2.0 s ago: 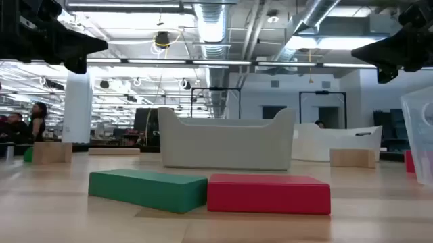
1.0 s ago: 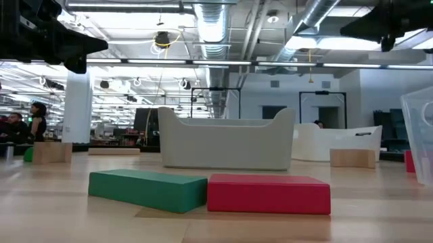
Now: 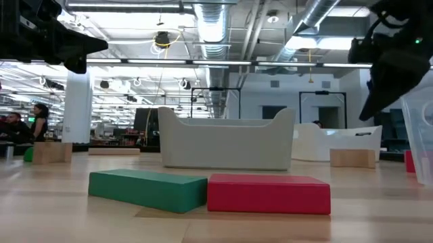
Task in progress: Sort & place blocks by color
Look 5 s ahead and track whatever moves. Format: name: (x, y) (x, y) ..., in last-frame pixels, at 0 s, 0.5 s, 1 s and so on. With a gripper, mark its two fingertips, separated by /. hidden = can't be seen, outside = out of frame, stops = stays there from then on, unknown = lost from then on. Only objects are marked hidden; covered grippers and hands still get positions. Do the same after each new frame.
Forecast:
plain wooden block: (353, 158) (353, 158) (353, 158) (346, 140) (330, 115) hidden hidden hidden hidden hidden hidden
robot's right gripper: (362, 119)/(362, 120) (354, 140)/(352, 139) (353, 165)/(350, 162) (338, 139)/(339, 139) (321, 109)/(327, 108) (321, 135)/(330, 135) (303, 109)/(314, 112) (265, 23)/(268, 37) (237, 12)/(240, 29) (229, 17)/(232, 34) (229, 3)/(230, 23)

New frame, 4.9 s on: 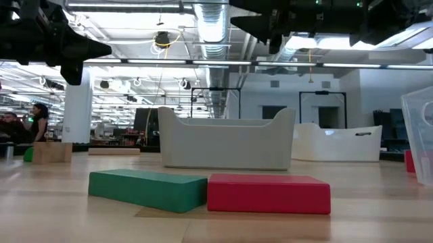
robot's left gripper: (110, 52)/(110, 52) (112, 54)/(112, 54) (111, 47)/(111, 47) (106, 20)/(103, 15) (124, 19)/(119, 10) (132, 53)/(129, 46) (90, 99)/(85, 94) (81, 108)/(71, 98) (70, 119)/(59, 112) (72, 138)/(61, 142) (78, 145)/(69, 148)
robot's right gripper: (229, 2)/(231, 22) (230, 1)/(229, 23) outside/(230, 21) (230, 2)/(230, 22) (230, 2)/(230, 23) (232, 1)/(231, 23) outside/(240, 3) outside/(240, 4) stops

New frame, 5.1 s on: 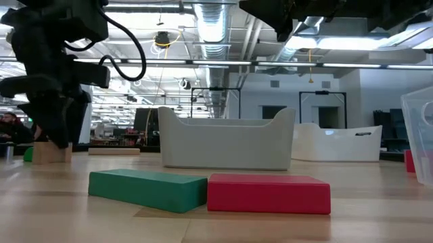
wooden arch block: (52, 153) (43, 153) (43, 153) (57, 147) (98, 153) stops
small rounded green block: (37, 155) hidden hidden (39, 155) (28, 154) (28, 154) (27, 154) (30, 154) (50, 147) (81, 127) (110, 104)
robot's left gripper: (74, 145)/(64, 148) (79, 116)/(71, 112) (42, 128)/(30, 131) (52, 143)/(42, 149) (50, 149)/(41, 155) (49, 139)/(50, 142) (25, 158)/(26, 163) (27, 161)/(27, 165) (50, 158)/(48, 159) (86, 132)/(83, 133) (118, 106)/(115, 106)
robot's right gripper: outside/(240, 7) outside/(240, 9) outside/(240, 10) outside/(239, 13) outside/(239, 14) outside/(239, 13) outside/(239, 13) outside/(239, 15) stops

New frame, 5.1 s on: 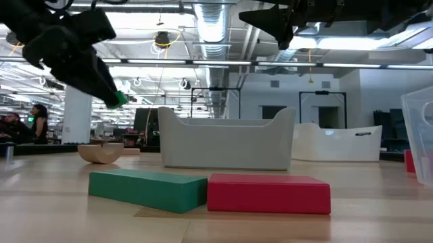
small rounded green block: (116, 100) (152, 43) (162, 7) hidden hidden (197, 13) (199, 36) (199, 49) (205, 63) (213, 78) (220, 95)
robot's left gripper: (122, 102)/(119, 102) (160, 42)/(157, 39) (168, 7)/(166, 2) outside outside (204, 22)/(204, 22) (206, 37)/(206, 37) (205, 48)/(204, 50) (209, 61)/(208, 62) (226, 95)/(223, 95) (227, 100)/(226, 98)
robot's right gripper: outside/(239, 18) (236, 8)/(237, 32) (228, 34)/(231, 55) outside/(233, 25) outside/(234, 22) (235, 13)/(231, 38) (237, 18)/(232, 41) (235, 39)/(236, 55) (236, 42)/(238, 57) (234, 32)/(235, 49) (235, 14)/(234, 33)

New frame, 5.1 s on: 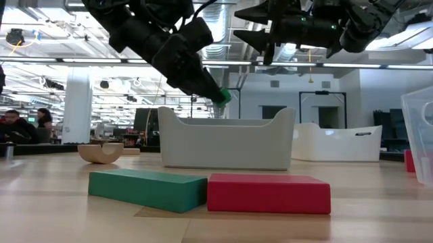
small rounded green block: (222, 98) (213, 108) hidden hidden hidden hidden hidden hidden hidden hidden hidden
robot's left gripper: (225, 102)/(224, 100) (216, 112)/(215, 111) (213, 116)/(214, 112) (211, 38)/(213, 23) outside (152, 2)/outside outside outside (131, 10)/outside (134, 19)/outside (135, 27)/(128, 6)
robot's right gripper: (235, 14)/(233, 33) outside/(233, 20) outside outside outside outside/(244, 14) outside/(238, 16) (237, 1)/(236, 20) (238, 13)/(238, 32) (240, 14)/(240, 35) (241, 18)/(242, 38)

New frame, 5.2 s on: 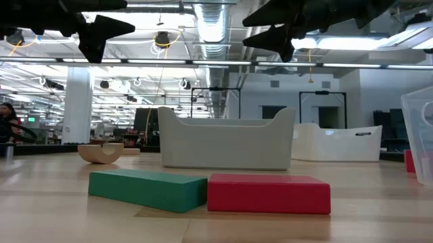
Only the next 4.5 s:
robot's left gripper: (134, 25)/(127, 5) (132, 24)/(124, 4) (132, 30)/(126, 12) (138, 32)/(134, 15) (137, 30)/(130, 11) (135, 30)/(128, 11) (134, 36)/(127, 16) stops
robot's right gripper: (243, 24)/(243, 44) (253, 40)/(256, 56) (266, 47)/(268, 63) (263, 50)/(267, 65) (264, 55)/(268, 69) (295, 50)/(295, 62) (386, 106)/(387, 109) (420, 110)/(413, 118) outside/(431, 149) outside/(428, 153)

